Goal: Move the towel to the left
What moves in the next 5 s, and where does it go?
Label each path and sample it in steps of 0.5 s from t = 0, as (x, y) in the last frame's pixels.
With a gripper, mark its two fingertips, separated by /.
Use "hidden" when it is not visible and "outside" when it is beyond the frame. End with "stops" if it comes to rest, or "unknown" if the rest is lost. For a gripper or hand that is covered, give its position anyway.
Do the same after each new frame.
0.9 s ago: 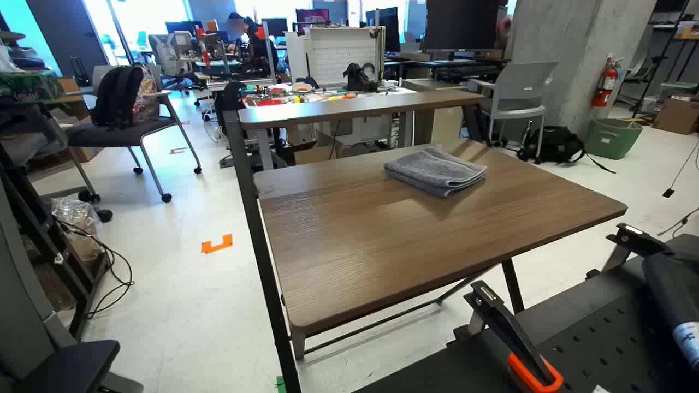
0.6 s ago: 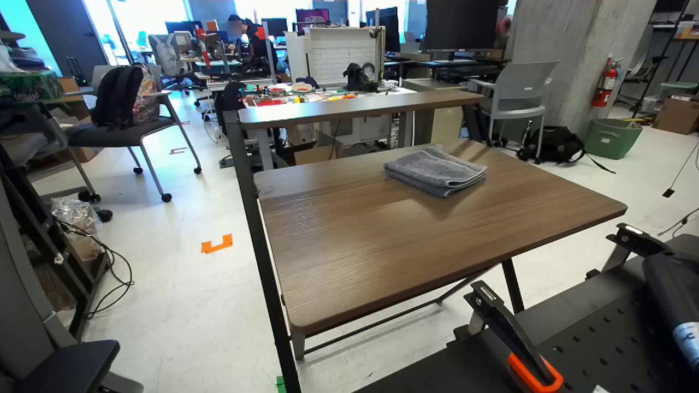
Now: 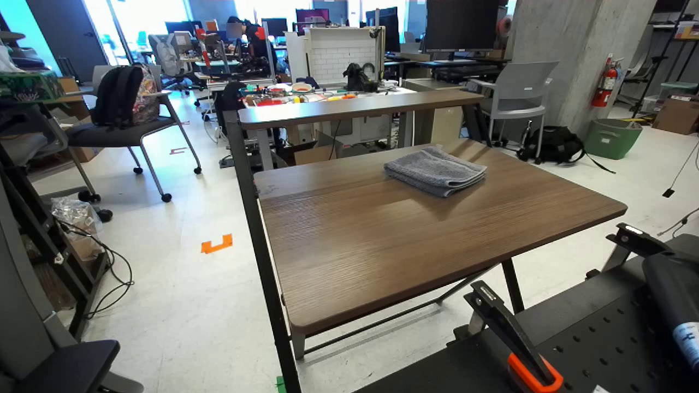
folded gray towel: (435, 171) (435, 171) (435, 171) (435, 171) (435, 171) (435, 171) (435, 171) (435, 171) (435, 171) (421, 177) (405, 183)
gripper: outside outside outside (536, 53)/(484, 58) (515, 104)/(470, 109) (511, 118)/(468, 124) (504, 121)/(462, 127) (477, 144)/(441, 150) (468, 164)/(434, 171) (456, 176)/(425, 185) (436, 193)/(408, 206)

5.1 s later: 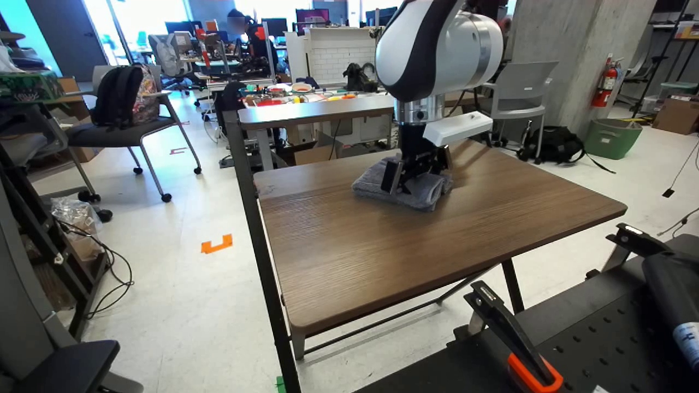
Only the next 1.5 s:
folded gray towel: (403, 183) (395, 190) (387, 196) (380, 201)
gripper: (433, 194)/(405, 208) (418, 200)/(392, 218) (414, 197)/(386, 215) (417, 190)/(388, 209)

